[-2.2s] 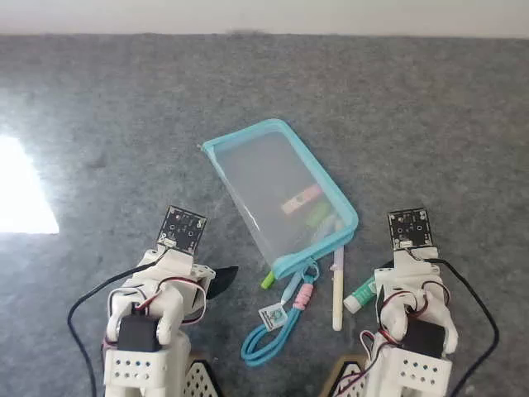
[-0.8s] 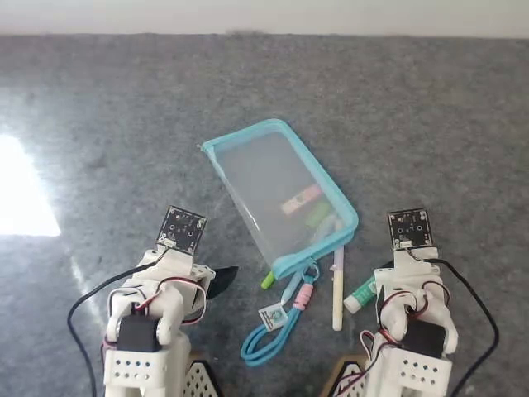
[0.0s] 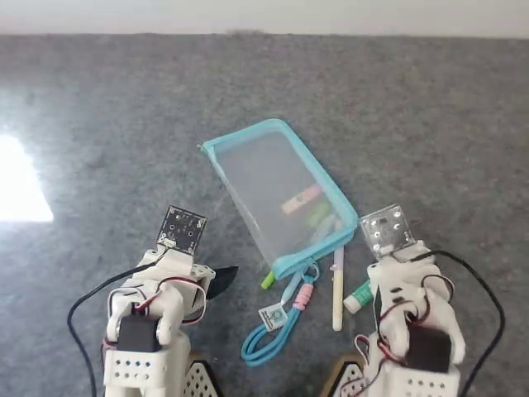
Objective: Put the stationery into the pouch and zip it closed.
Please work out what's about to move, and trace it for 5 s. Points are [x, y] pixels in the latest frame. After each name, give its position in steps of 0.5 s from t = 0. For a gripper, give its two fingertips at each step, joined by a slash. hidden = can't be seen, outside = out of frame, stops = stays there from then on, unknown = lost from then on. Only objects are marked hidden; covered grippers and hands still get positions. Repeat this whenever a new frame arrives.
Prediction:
blue-trimmed mesh zipper pouch: [279, 195] [279, 195] [279, 195] [279, 195] [279, 195] [279, 195] [277, 196] [273, 188] [265, 175] [256, 161] [252, 153]
left gripper: [184, 252]/[238, 267] [137, 244]/[197, 235] [133, 244]/[194, 233] [130, 244]/[191, 231] [130, 244]/[191, 231] [130, 244]/[191, 231] [130, 244]/[191, 231] [128, 240]/[189, 226] [135, 229]/[198, 218] [157, 213]/[229, 218] [169, 200]/[245, 214]
right gripper: [390, 261]/[382, 266] [312, 241]/[303, 250] [314, 246]/[293, 252] [316, 250]/[283, 255] [317, 260]/[285, 265] [312, 269]/[286, 272] [307, 270]/[295, 272] [305, 258]/[298, 261] [300, 233]/[293, 237] [280, 207]/[274, 212] [270, 191]/[263, 196]

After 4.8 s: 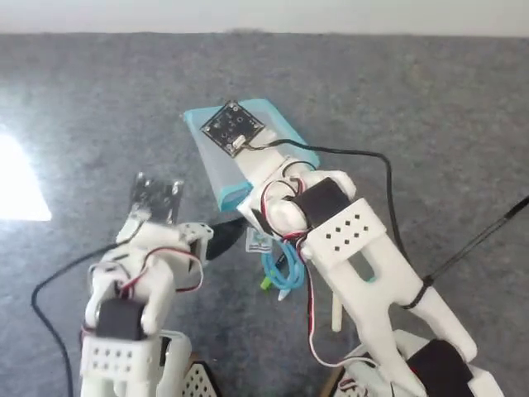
blue-trimmed mesh zipper pouch: [250, 153] [253, 154] [262, 159] [263, 164] [256, 163] [243, 157] [237, 158] [215, 155] stops
left gripper: [170, 204]/[247, 218] [168, 194]/[242, 207] [167, 191]/[234, 199] [174, 190]/[214, 192] [180, 189]/[194, 188] [176, 189]/[185, 190] [171, 191]/[178, 192] [151, 191]/[158, 190] [146, 190]/[153, 189] [149, 191]/[155, 190] [152, 191]/[158, 190]
right gripper: [269, 192]/[262, 197] [272, 191]/[265, 196] [259, 204]/[253, 210] [269, 206]/[263, 212] [297, 196]/[291, 201] [321, 190]/[314, 195] [343, 197]/[331, 206] [352, 232]/[337, 247] [356, 253]/[344, 280] [361, 251]/[346, 278] [366, 244]/[347, 270]

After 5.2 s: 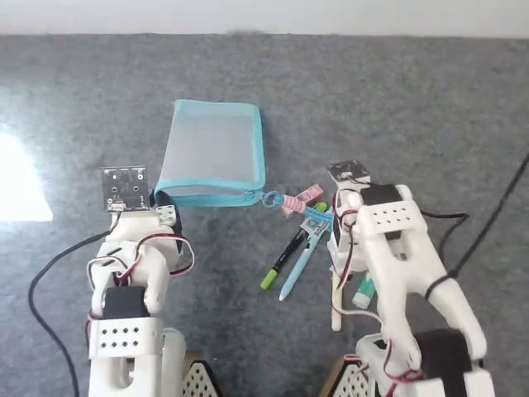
blue-trimmed mesh zipper pouch: [214, 154] [214, 154] [214, 154] [214, 154] [214, 154] [214, 154] [214, 154] [220, 152] [230, 150] [232, 150] [223, 148]
green and white glue stick: [372, 279] [376, 281] [382, 237] [372, 220] [366, 230] [369, 231] [369, 230] [367, 220] [349, 209] [277, 217] hidden
left gripper: [153, 191]/[160, 190] [153, 191]/[160, 190] [153, 191]/[160, 190] [153, 192]/[160, 191] [154, 193]/[160, 192] [154, 193]/[160, 192] [154, 193]/[160, 192] [165, 194]/[172, 194] [183, 196]/[189, 196] [190, 195]/[197, 197] [190, 195]/[197, 197]
right gripper: [368, 241]/[347, 266] [384, 261]/[360, 285] [389, 215]/[373, 223] [375, 204]/[358, 217] [371, 221]/[352, 236] [379, 227]/[360, 239] [380, 228]/[365, 236] [377, 219]/[363, 227] [358, 208]/[345, 217] [285, 213]/[274, 224] [258, 182]/[246, 192]

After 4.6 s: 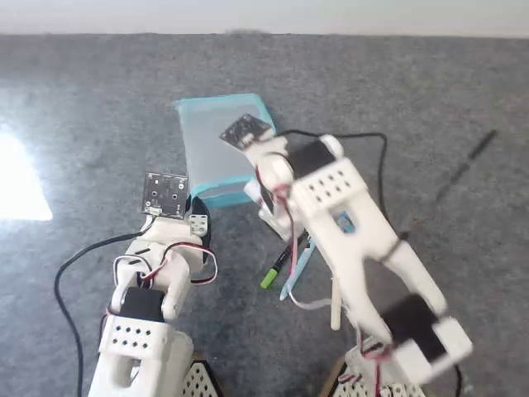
blue-trimmed mesh zipper pouch: [229, 149] [222, 147] [212, 145] [205, 143] stops
green and white glue stick: [271, 210] hidden hidden [167, 135] [164, 132] [160, 130] stops
cream and lavender pen: [337, 275] [337, 275] [337, 275] [337, 275] [337, 275] [337, 275] [351, 264] [398, 225] [381, 233] [380, 233] [372, 232]
right gripper: [279, 207]/[269, 218] [253, 175]/[241, 185] [238, 165]/[224, 177] [236, 166]/[221, 180] [284, 209]/[267, 226] [332, 253]/[312, 273] [351, 242]/[341, 248] [397, 204]/[387, 210] [381, 214]/[369, 223] [385, 230]/[371, 246] [380, 235]/[369, 247]

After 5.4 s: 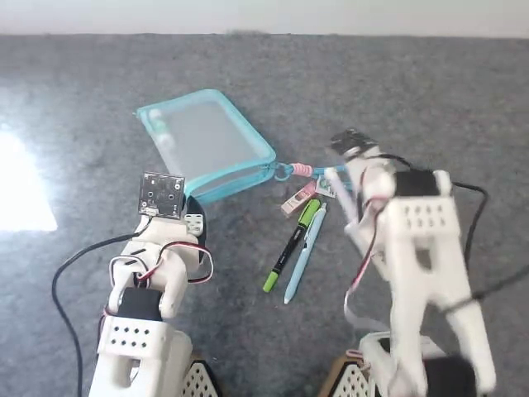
blue-trimmed mesh zipper pouch: [205, 143] [204, 143] [203, 145] [203, 154] stops
cream and lavender pen: [359, 224] [279, 225] [261, 209] [270, 220] [283, 230] [296, 240] [303, 246] [303, 246] [305, 245] [334, 247] hidden
left gripper: [185, 195]/[191, 196] [185, 195]/[191, 196] [184, 194]/[189, 194] [184, 196]/[191, 197] [184, 207]/[198, 210] [184, 217]/[204, 222] [180, 218]/[209, 224] [192, 215]/[218, 224] [194, 212]/[215, 222] [200, 213]/[211, 220] [202, 213]/[210, 219]
right gripper: [367, 223]/[357, 231] [286, 223]/[279, 231] [268, 209]/[261, 218] [278, 222]/[270, 230] [289, 230]/[281, 237] [299, 238]/[291, 245] [306, 242]/[298, 250] [306, 242]/[298, 250] [308, 241]/[300, 248] [332, 222]/[317, 234] [315, 194]/[308, 215]

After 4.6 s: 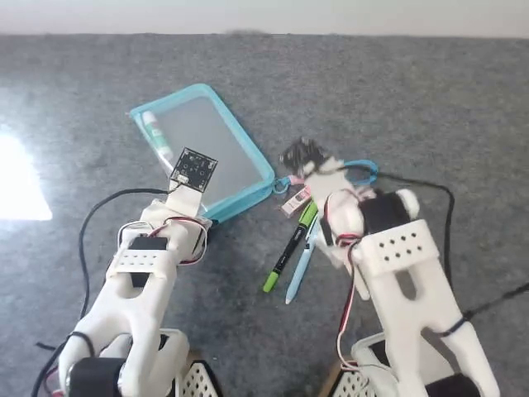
blue-trimmed mesh zipper pouch: [203, 154] [203, 154] [203, 154] [203, 154] [203, 148] [203, 143] [208, 135] [214, 127] [219, 125] [224, 123] [219, 128]
green and white glue stick: [158, 136] [158, 136] [158, 136] [158, 136] [160, 130] [160, 128] hidden hidden hidden hidden [189, 113]
cream and lavender pen: [341, 248] hidden hidden hidden hidden [341, 265] stops
green and black marker: [292, 246] [292, 246] [292, 246] [292, 247] [287, 256] stops
pink eraser: [300, 198] [300, 198] [300, 200] [298, 204] [292, 215] stops
left gripper: [202, 213]/[210, 219] [202, 213]/[210, 219] [202, 213]/[210, 219] [202, 213]/[210, 219] [182, 203]/[202, 207] [140, 193]/[188, 195] [122, 186]/[181, 181] [114, 178]/[177, 166] [127, 167]/[181, 159] [139, 156]/[184, 152] [146, 155]/[179, 154]
right gripper: [337, 218]/[322, 231] [309, 188]/[304, 212] [290, 171]/[292, 199] [286, 175]/[287, 194] [284, 176]/[280, 184] [279, 161]/[274, 167] [275, 134]/[269, 141] [272, 112]/[266, 119] [274, 116]/[267, 123] [276, 119]/[269, 126] [282, 140]/[275, 148]

